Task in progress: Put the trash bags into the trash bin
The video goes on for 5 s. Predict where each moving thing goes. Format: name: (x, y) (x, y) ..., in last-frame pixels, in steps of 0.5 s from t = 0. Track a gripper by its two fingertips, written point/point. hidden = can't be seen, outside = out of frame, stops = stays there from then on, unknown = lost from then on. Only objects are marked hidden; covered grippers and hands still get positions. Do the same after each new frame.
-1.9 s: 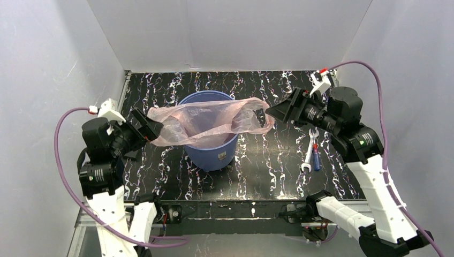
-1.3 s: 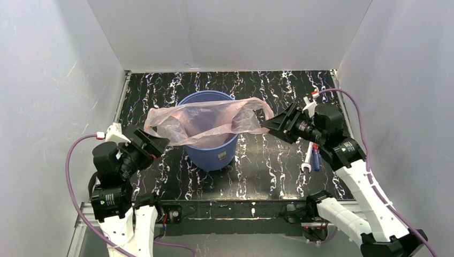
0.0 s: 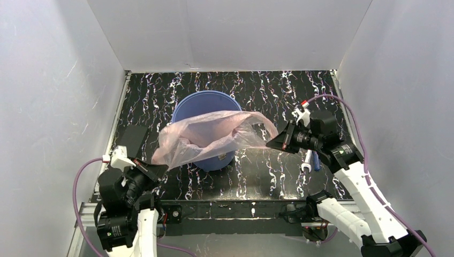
robot's left gripper: (165, 165)/(166, 165) (163, 158)/(166, 156) (149, 166)/(167, 157) (129, 166)/(154, 159) (139, 125)/(167, 140) (153, 110)/(174, 129) (157, 111)/(176, 129) (173, 115)/(187, 135) (171, 119)/(183, 135) (170, 119)/(181, 135) (170, 123)/(173, 127)
robot's right gripper: (267, 143)/(267, 143) (260, 134)/(262, 134) (268, 130)/(281, 130) (265, 116)/(276, 106) (258, 111)/(263, 98) (256, 112)/(261, 98) (256, 111)/(261, 96) (254, 115)/(257, 100) (255, 118)/(257, 106) (248, 119)/(249, 112) (249, 120)/(250, 108)

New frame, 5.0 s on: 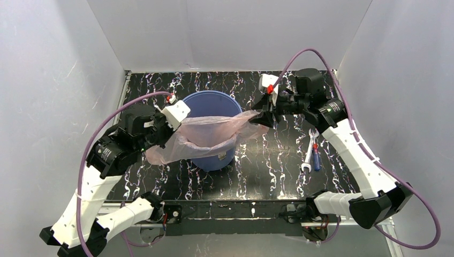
pink translucent trash bag: (205, 136) (204, 136) (203, 136) (205, 135) (207, 134) (207, 134) (206, 133) (206, 130) (204, 125) (204, 122) (205, 121)
robot's left gripper: (170, 123)/(173, 127) (172, 124)/(173, 125) (169, 124)/(170, 125) (165, 122)/(166, 123) (168, 120)/(169, 120) (176, 122)/(177, 123) (174, 120)/(175, 121) (171, 116)/(172, 117) (171, 105)/(172, 106) (169, 99)/(170, 100) (173, 100)/(174, 100)
robot's right gripper: (249, 120)/(250, 108) (246, 119)/(247, 109) (241, 120)/(241, 115) (243, 111)/(243, 111) (248, 110)/(248, 110) (245, 118)/(249, 102) (242, 118)/(242, 113) (241, 106)/(241, 106) (234, 98)/(234, 98) (234, 95)/(234, 95) (234, 93)/(234, 93)

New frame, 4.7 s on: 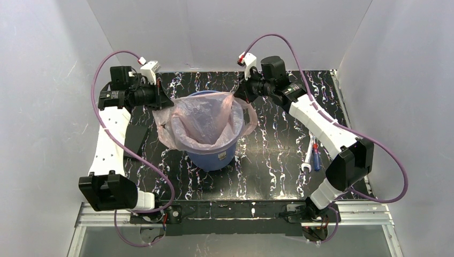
robot's left gripper: (172, 103)/(172, 103) (173, 95)/(173, 95) (174, 100)/(175, 100) (170, 113)/(177, 112) (151, 113)/(168, 110) (144, 128)/(164, 122) (145, 138)/(163, 128) (157, 141)/(170, 134) (168, 137)/(173, 134) (173, 140)/(174, 140) (175, 144)/(175, 144)
robot's right gripper: (235, 94)/(235, 94) (235, 90)/(235, 90) (233, 94)/(233, 94) (238, 97)/(247, 94) (257, 94)/(271, 92) (268, 111)/(281, 114) (263, 110)/(275, 113) (259, 113)/(268, 115) (251, 124)/(258, 127) (250, 130)/(251, 131) (250, 139)/(250, 139)

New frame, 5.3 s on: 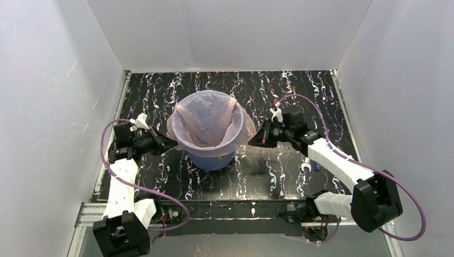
robot's left gripper: (176, 144)/(177, 143) (176, 145)/(181, 143) (159, 148)/(174, 142) (163, 133)/(176, 128) (167, 126)/(177, 124) (178, 124)/(182, 124) (177, 121)/(183, 122) (179, 121)/(183, 122) (178, 121)/(182, 121) (177, 121)/(179, 122) (174, 121)/(181, 122)
robot's right gripper: (249, 143)/(249, 143) (249, 140)/(255, 142) (258, 121)/(268, 124) (245, 109)/(253, 111) (234, 107)/(245, 102) (231, 100)/(243, 89) (209, 101)/(218, 86) (198, 105)/(204, 89) (205, 102)/(214, 88) (211, 96)/(222, 84) (206, 94)/(218, 82)

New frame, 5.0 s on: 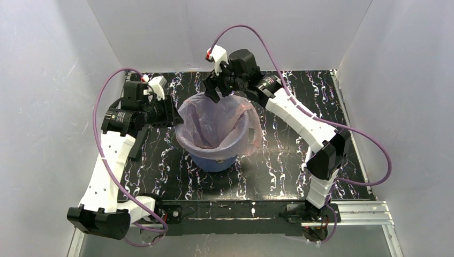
robot's left gripper: (174, 121)/(182, 122) (172, 114)/(184, 115) (174, 118)/(179, 118) (169, 122)/(179, 122) (170, 102)/(185, 106) (212, 84)/(225, 98) (214, 84)/(226, 100) (207, 88)/(215, 96) (201, 92)/(208, 97) stops
robot's right gripper: (205, 94)/(217, 81) (197, 95)/(207, 80) (204, 96)/(215, 82) (201, 98)/(213, 84) (228, 88)/(246, 77) (242, 108)/(256, 105) (240, 115)/(250, 113) (242, 116)/(248, 114) (243, 117)/(256, 115) (233, 100)/(245, 96) (243, 98)/(250, 96)

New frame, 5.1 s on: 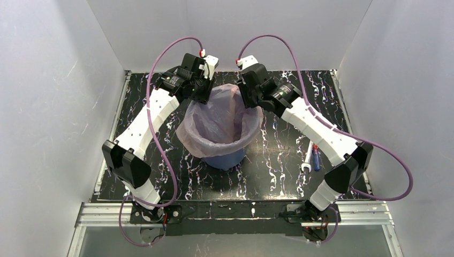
robot's left gripper: (200, 95)/(206, 99) (199, 96)/(205, 100) (201, 97)/(209, 101) (198, 97)/(204, 101) (200, 86)/(220, 96) (161, 106)/(186, 112) (152, 143)/(176, 142) (170, 152)/(188, 151) (182, 149)/(192, 147) (178, 141)/(185, 140) (176, 145)/(190, 143)
robot's right gripper: (246, 99)/(252, 97) (249, 106)/(261, 103) (238, 97)/(251, 91) (249, 101)/(262, 96) (249, 100)/(266, 95) (261, 104)/(279, 101) (274, 114)/(292, 113) (265, 128)/(275, 127) (250, 139)/(258, 138) (247, 146)/(257, 144) (264, 132)/(276, 132)

